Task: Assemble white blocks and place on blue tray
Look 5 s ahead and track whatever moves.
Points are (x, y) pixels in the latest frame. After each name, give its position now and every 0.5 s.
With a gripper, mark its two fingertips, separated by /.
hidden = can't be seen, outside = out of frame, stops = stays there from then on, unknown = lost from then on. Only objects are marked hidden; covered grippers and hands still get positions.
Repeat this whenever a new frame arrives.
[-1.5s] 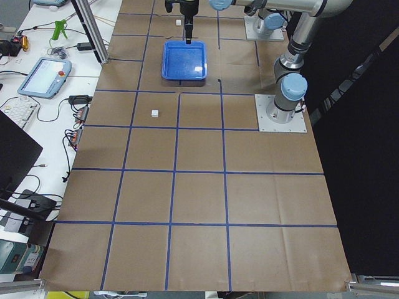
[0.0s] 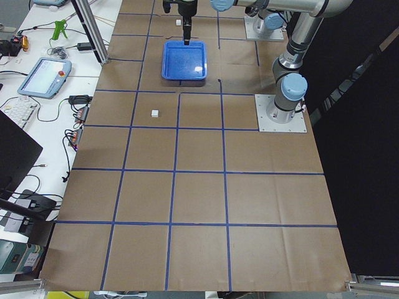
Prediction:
small white block: (155, 113) (155, 113) (155, 113) (155, 113) (155, 113) (155, 110) (156, 99) (160, 88) (171, 73) (182, 59) (187, 59)
robot's left gripper: (186, 46)/(186, 33) (176, 67)/(175, 53) (157, 95)/(158, 82) (156, 110)/(158, 97) (154, 117)/(156, 105) (156, 117)/(158, 110) (155, 110)/(157, 105) (159, 85)/(164, 82) (169, 66)/(175, 65) (181, 59)/(186, 59) (187, 61)/(192, 62)
robot's right gripper: outside outside outside outside outside outside outside outside outside (183, 8)/(170, 8) (183, 15)/(171, 14)

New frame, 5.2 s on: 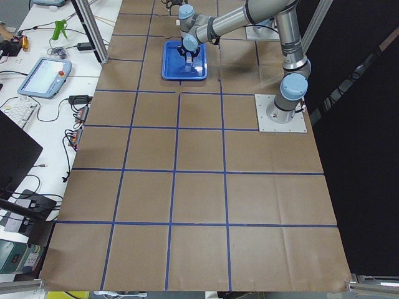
small white block: (178, 22) (178, 22) (178, 22) (178, 22) (177, 19) (175, 15) (178, 24) (181, 35) (184, 43) (185, 47) (187, 51)
robot's left gripper: (187, 61)/(193, 62) (182, 56)/(195, 57) (180, 43)/(195, 42) (189, 31)/(205, 26) (191, 42)/(200, 33) (193, 44)/(195, 33) stops
robot's right gripper: (184, 17)/(172, 17) (184, 21)/(172, 21) (184, 22)/(173, 22) (182, 23)/(175, 22) (180, 20)/(175, 20) (179, 15)/(174, 15) (182, 21)/(177, 21) (185, 34)/(179, 33) (188, 45)/(183, 44) (191, 51)/(186, 50) (192, 53)/(187, 52)

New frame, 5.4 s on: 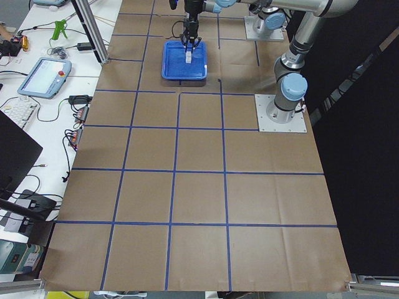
robot's right gripper: (192, 54)/(187, 54) (193, 55)/(188, 55) (193, 56)/(188, 55) (193, 56)/(188, 55) (193, 57)/(187, 56) (192, 56)/(187, 56) (193, 56)/(186, 55) (194, 56)/(185, 54) (192, 47)/(179, 44) (193, 31)/(181, 27) (190, 15)/(182, 9)

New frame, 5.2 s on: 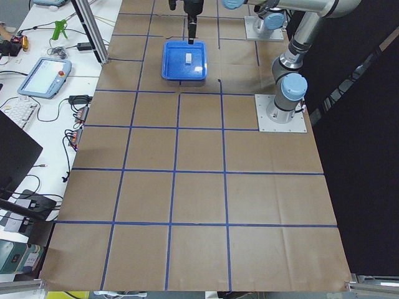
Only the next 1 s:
robot's right gripper: (189, 7)/(183, 0) outside outside

